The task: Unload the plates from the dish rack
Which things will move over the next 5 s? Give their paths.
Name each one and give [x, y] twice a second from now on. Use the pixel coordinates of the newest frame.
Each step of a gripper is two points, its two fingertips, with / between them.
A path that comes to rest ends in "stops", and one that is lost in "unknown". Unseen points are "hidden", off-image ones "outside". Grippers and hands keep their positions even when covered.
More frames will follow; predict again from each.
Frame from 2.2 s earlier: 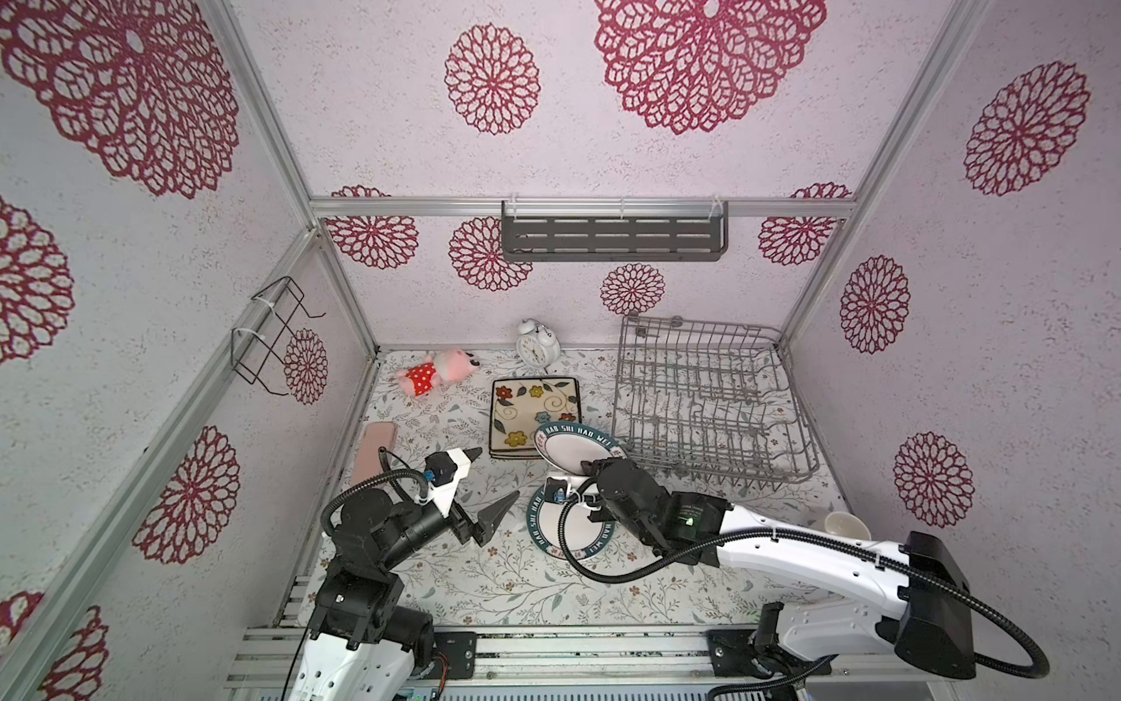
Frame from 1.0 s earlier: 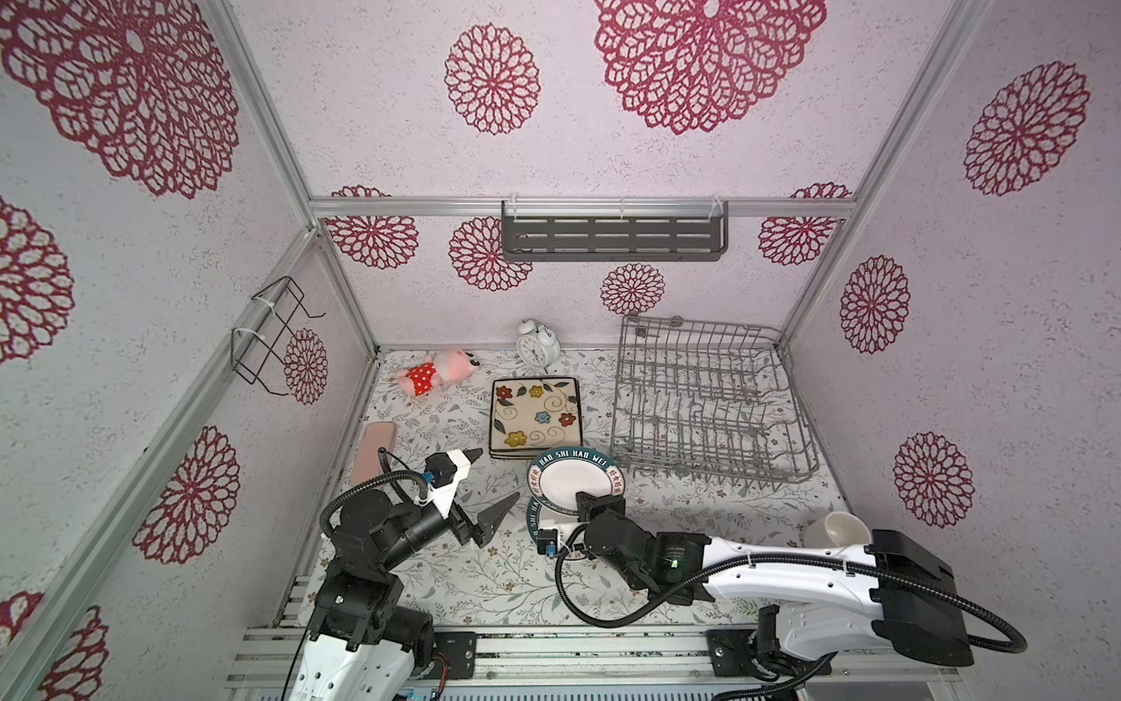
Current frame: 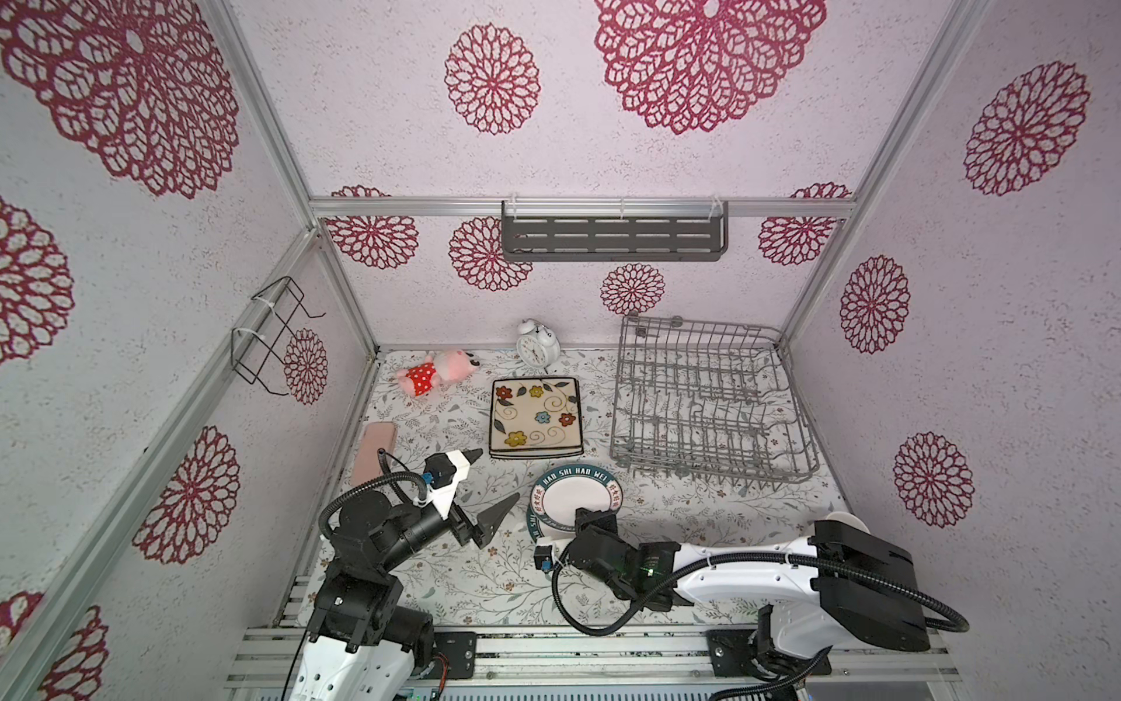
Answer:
robot's right gripper: [580, 516]/[580, 511] [579, 518]/[578, 513] [579, 522]/[578, 517] [580, 530]/[577, 518] [581, 537]/[575, 516] [580, 543]/[574, 520] [575, 551]/[569, 524] [577, 553]/[572, 524] [577, 555]/[572, 524] [577, 558]/[573, 525] [581, 564]/[575, 530]

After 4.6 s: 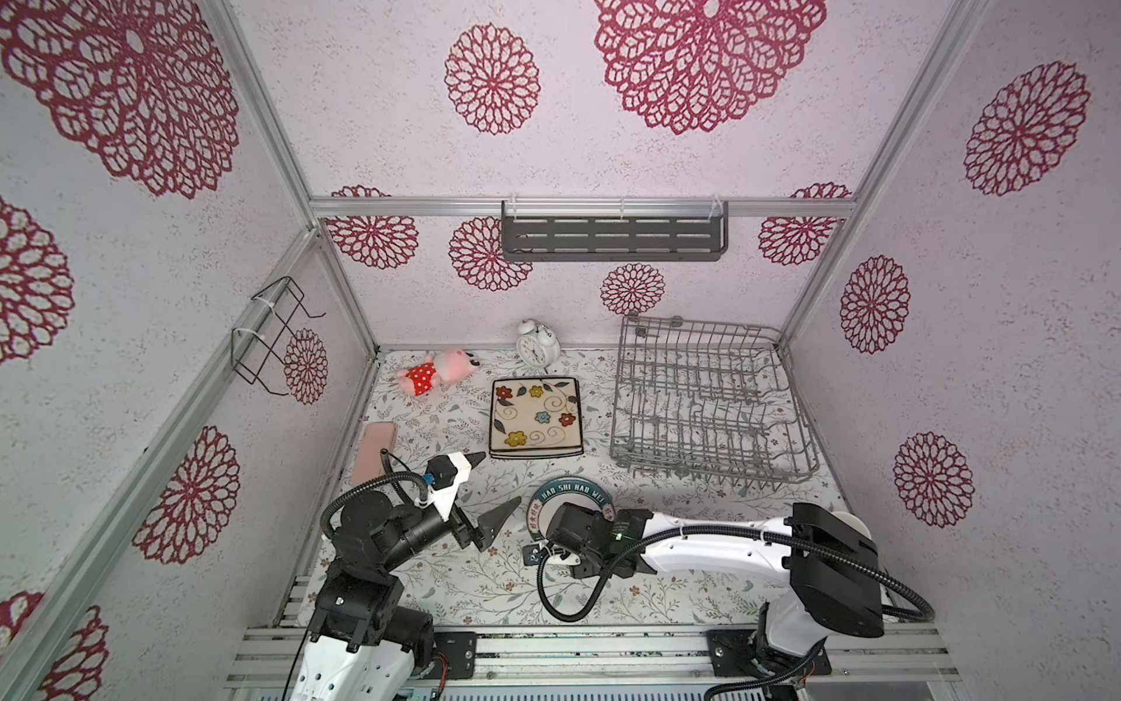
robot's left gripper: [486, 455]/[520, 498] [486, 455]/[520, 498] [486, 455]/[520, 498] [487, 455]/[520, 497] [456, 430]/[502, 454] [395, 394]/[453, 395] [351, 391]/[406, 379] [340, 432]/[389, 413] [349, 440]/[395, 419] [362, 448]/[406, 428] [380, 438]/[423, 425]
robot's right gripper: [577, 558]/[573, 525] [581, 565]/[575, 531] [580, 552]/[578, 516] [605, 469]/[628, 433] [639, 409]/[683, 378] [711, 365]/[767, 360] [752, 386]/[801, 398] [748, 424]/[792, 438] [743, 432]/[786, 445] [734, 429]/[779, 437] [723, 437]/[767, 440]

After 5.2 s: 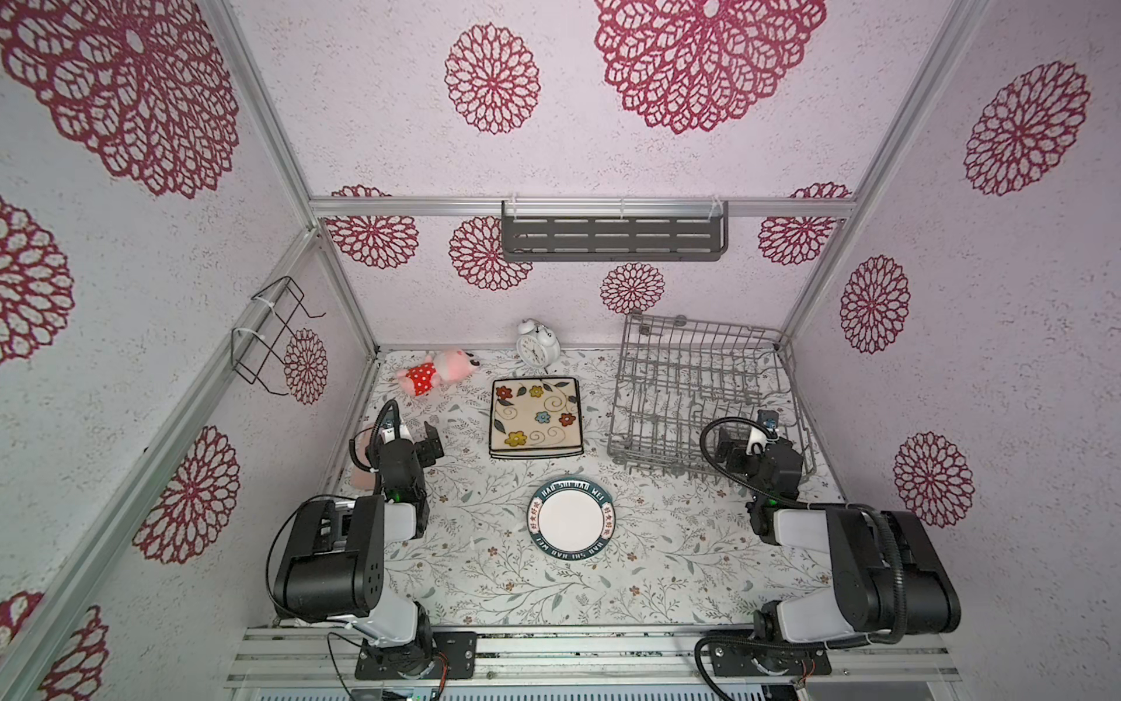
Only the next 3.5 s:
robot's right gripper: [720, 431]/[764, 434] [724, 430]/[770, 435] [725, 430]/[771, 435] [726, 430]/[771, 435] [726, 430]/[771, 435] [734, 448]/[782, 455] [731, 430]/[777, 437] [728, 432]/[773, 438]

